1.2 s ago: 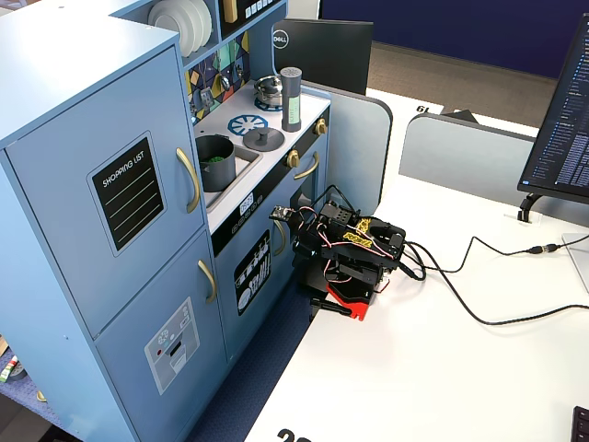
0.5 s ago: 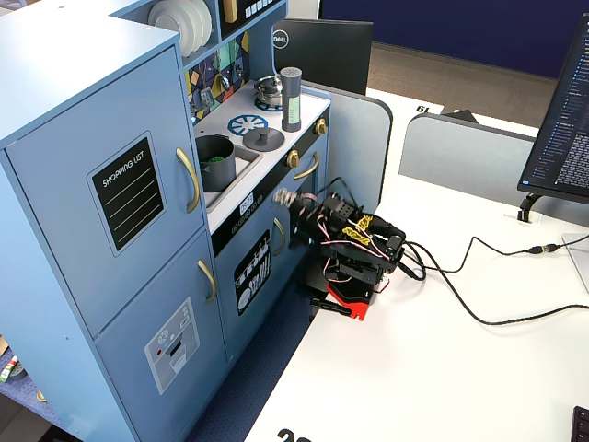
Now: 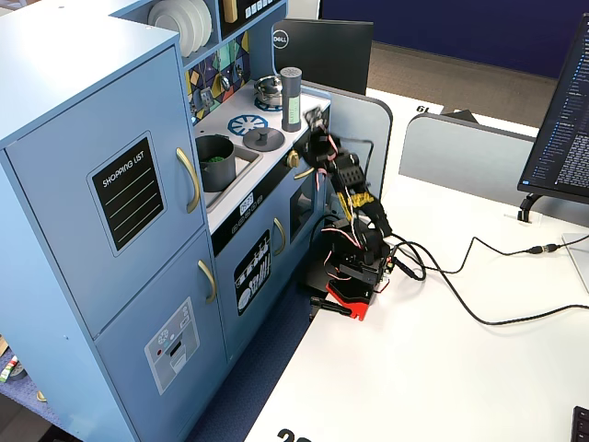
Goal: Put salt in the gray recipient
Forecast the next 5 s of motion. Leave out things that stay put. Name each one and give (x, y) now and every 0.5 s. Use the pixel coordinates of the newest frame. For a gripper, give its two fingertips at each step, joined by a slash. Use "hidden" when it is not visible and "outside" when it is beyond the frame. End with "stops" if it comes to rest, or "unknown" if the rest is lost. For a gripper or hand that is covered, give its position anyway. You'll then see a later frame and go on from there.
gray salt shaker with green label: (291, 99) (291, 99) (291, 99) (282, 96) (258, 92) (223, 101) (207, 112) (204, 119) (204, 118) (246, 83) (277, 69)
black robot gripper: (294, 150)/(303, 152) (271, 114)/(299, 111) (267, 103)/(298, 98) (264, 93)/(289, 90) (245, 79)/(265, 88) (213, 81)/(218, 104) (199, 92)/(195, 120) (197, 101)/(193, 128) (197, 99)/(193, 127) (235, 68)/(245, 89) (264, 59)/(283, 71)

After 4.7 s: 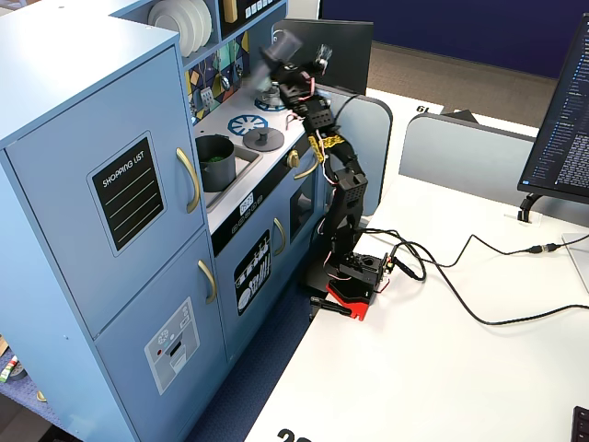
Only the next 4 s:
gray salt shaker with green label: (273, 62) (279, 74) (286, 86) (292, 98) stops
black robot gripper: (260, 50)/(279, 65) (266, 64)/(286, 74) (271, 79)/(292, 83) (277, 94)/(299, 92) (274, 100)/(301, 96) (284, 148)/(300, 148) (292, 220)/(297, 222) (292, 262)/(296, 263) (294, 264)/(296, 265)

